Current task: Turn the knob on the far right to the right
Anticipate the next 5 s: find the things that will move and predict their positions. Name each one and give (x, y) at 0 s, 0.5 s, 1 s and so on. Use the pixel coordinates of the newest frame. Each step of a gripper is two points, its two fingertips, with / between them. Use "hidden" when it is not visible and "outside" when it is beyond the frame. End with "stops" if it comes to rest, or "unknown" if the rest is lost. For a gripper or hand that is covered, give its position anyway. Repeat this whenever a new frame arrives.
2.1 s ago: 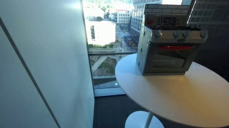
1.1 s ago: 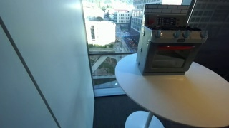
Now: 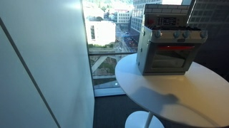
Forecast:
black robot gripper: outside outside outside outside outside outside (224, 18)/(228, 26) (218, 23)/(228, 30) (216, 25)/(228, 32) (213, 28)/(228, 34) (209, 30)/(225, 34)

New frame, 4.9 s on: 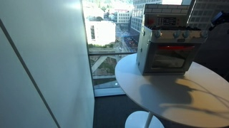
black robot gripper: (210, 30)/(226, 35) (207, 29)/(224, 34) (206, 30)/(221, 34) (205, 31)/(219, 34) (205, 32)/(216, 35) (205, 33)/(212, 35) (204, 33)/(208, 34) stops

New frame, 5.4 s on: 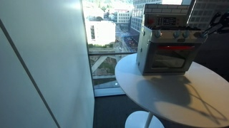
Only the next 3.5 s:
black robot gripper: (203, 33)/(207, 35) (204, 29)/(214, 37) (205, 29)/(219, 38) (212, 28)/(228, 37) outside outside outside outside

